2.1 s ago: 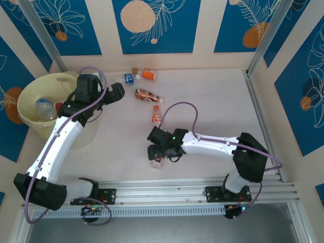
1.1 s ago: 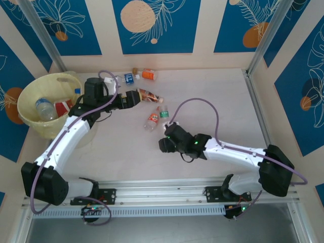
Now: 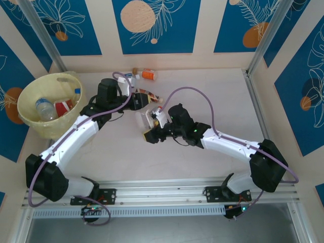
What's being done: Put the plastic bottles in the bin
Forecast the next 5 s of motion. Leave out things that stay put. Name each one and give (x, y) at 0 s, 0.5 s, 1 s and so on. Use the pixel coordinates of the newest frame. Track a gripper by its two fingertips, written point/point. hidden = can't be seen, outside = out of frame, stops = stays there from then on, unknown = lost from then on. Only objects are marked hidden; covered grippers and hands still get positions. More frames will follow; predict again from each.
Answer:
clear bottle with green cap: (146, 120) (143, 119) (140, 115) (127, 103) (91, 84) (56, 84) (58, 94) (64, 97) (67, 99) hidden (67, 99)
robot's left gripper: (144, 98)/(149, 98) (140, 96)/(146, 96) (136, 93)/(142, 93) (123, 77)/(130, 78) (73, 53)/(84, 53) (36, 60)/(46, 56) (46, 87)/(52, 81) (46, 76)/(57, 62) (70, 68)/(83, 57) (115, 72)/(135, 71) (142, 109)/(159, 113)
robot's right gripper: (143, 135)/(149, 128) (148, 130)/(158, 118) (172, 117)/(187, 112) (178, 115)/(194, 114) (176, 115)/(191, 113) (175, 115)/(190, 113) (173, 115)/(188, 113) (172, 116)/(186, 114) (172, 116)/(186, 114) (174, 116)/(189, 116) (177, 117)/(192, 118)

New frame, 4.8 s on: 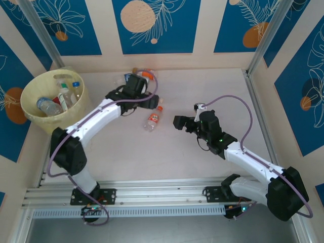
clear bottle with orange cap: (153, 119) (153, 119) (153, 119) (155, 115) (157, 110) (140, 88) (113, 69) (65, 69) hidden hidden hidden
robot's left gripper: (136, 97)/(154, 100) (146, 119)/(162, 123) (149, 119)/(163, 124) (152, 120)/(160, 123) (154, 110)/(162, 113) (139, 92)/(147, 94) (113, 70)/(122, 72) (58, 72)/(70, 69) (35, 89)/(45, 84) (36, 94)/(50, 81) (56, 84)/(68, 71)
robot's right gripper: (176, 117)/(191, 118) (177, 118)/(192, 119) (177, 119)/(192, 120) (177, 119)/(192, 117) (175, 119)/(189, 117) (170, 119)/(183, 113) (166, 116)/(178, 110) (164, 115)/(176, 109) (163, 114)/(174, 107) (158, 113)/(170, 106) (156, 115)/(168, 108)

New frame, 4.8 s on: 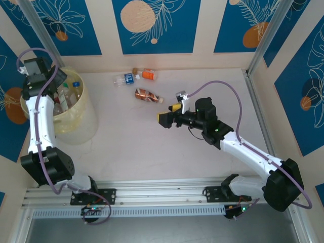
brown coffee bottle: (148, 96) (148, 96) (148, 96) (148, 96) (148, 96) (148, 96) (148, 97) (148, 99) (143, 92) (135, 75) (127, 58)
robot's left gripper: (45, 88)/(59, 75) (60, 77)/(73, 63) (85, 75)/(99, 65) (125, 79)/(141, 74) (135, 99)/(149, 88) (136, 101)/(148, 89) (139, 101)/(149, 90) (140, 101)/(147, 95) (145, 94)/(152, 91) (150, 81)/(158, 78) (132, 56)/(143, 55)
robot's right gripper: (157, 115)/(169, 108) (155, 114)/(166, 107) (150, 112)/(162, 105) (165, 112)/(180, 108) (174, 115)/(189, 112) (182, 120)/(197, 117) (186, 122)/(201, 119) (182, 124)/(197, 120) (181, 125)/(196, 120) (178, 124)/(193, 119) (169, 116)/(183, 111)

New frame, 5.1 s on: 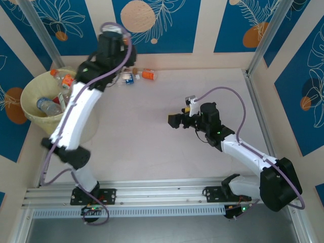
brown coffee bottle: (125, 55) (79, 63) (44, 72) (48, 81) (52, 91) stops
blue-label bottle with white cap: (126, 79) (126, 79) (126, 79) (126, 79) (126, 79) (126, 79) (126, 79) hidden (126, 79) (129, 80) (139, 87)
robot's left gripper: (119, 51)/(130, 49) (46, 66)/(60, 63) (30, 72)/(42, 69) (31, 73)/(49, 66) (24, 74)/(44, 63) (64, 66)/(82, 56) (115, 68)/(134, 65) (126, 75)/(142, 73) (117, 70)/(132, 66) (119, 75)/(133, 72) (133, 85)/(148, 86)
robot's right gripper: (168, 115)/(182, 110) (165, 112)/(178, 107) (164, 112)/(177, 107) (165, 112)/(178, 107) (166, 114)/(179, 109) (166, 113)/(179, 109) (168, 106)/(182, 104) (170, 104)/(185, 103) (172, 104)/(187, 103) (171, 104)/(186, 104) (165, 103)/(179, 103)

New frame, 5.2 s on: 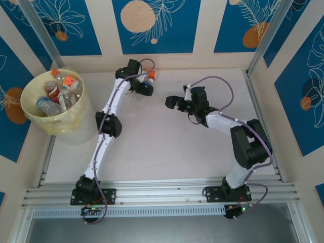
blue-label bottle with white cap: (144, 89) (146, 90) (143, 85) hidden hidden hidden hidden (59, 96) stops
orange-label bottle with gold cap: (145, 74) (145, 74) (145, 76) (144, 78) (143, 80) (142, 81) (142, 82) (142, 82) (142, 82) (142, 82) hidden
robot's left gripper: (136, 89)/(150, 93) (140, 91)/(148, 96) (136, 90)/(143, 93) (116, 78)/(125, 79) (50, 94)/(59, 89) (51, 104)/(70, 91) (62, 93)/(83, 81) (115, 83)/(133, 76) (137, 80)/(150, 69) (140, 88)/(150, 77) (140, 91)/(151, 82)
robot's right gripper: (167, 100)/(180, 102) (169, 99)/(181, 101) (173, 101)/(186, 102) (172, 102)/(185, 102) (172, 102)/(185, 102) (172, 102)/(184, 103) (170, 101)/(182, 101) (170, 101)/(183, 102) (173, 102)/(186, 102) (174, 104)/(188, 104) (173, 106)/(187, 106)

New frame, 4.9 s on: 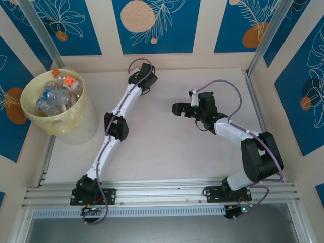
orange-label bottle with gold cap: hidden (147, 77) (151, 76) (163, 77) (169, 77) (173, 79) (174, 82) (174, 85) (170, 91) stops
robot's left gripper: (141, 89)/(151, 79) (135, 93)/(149, 88) (135, 88)/(150, 85) (146, 78)/(158, 73) (144, 82)/(154, 75) (147, 83)/(157, 76) (158, 83)/(167, 77) (163, 83)/(171, 78) (161, 86)/(169, 80) (159, 88)/(168, 83) (159, 88)/(168, 82)
robot's right gripper: (174, 106)/(187, 107) (172, 105)/(186, 105) (167, 97)/(180, 97) (161, 82)/(170, 86) (158, 84)/(166, 88) (159, 85)/(167, 91) (174, 73)/(186, 81) (176, 72)/(187, 79) (170, 88)/(182, 93) (170, 93)/(184, 88) (171, 100)/(180, 91)

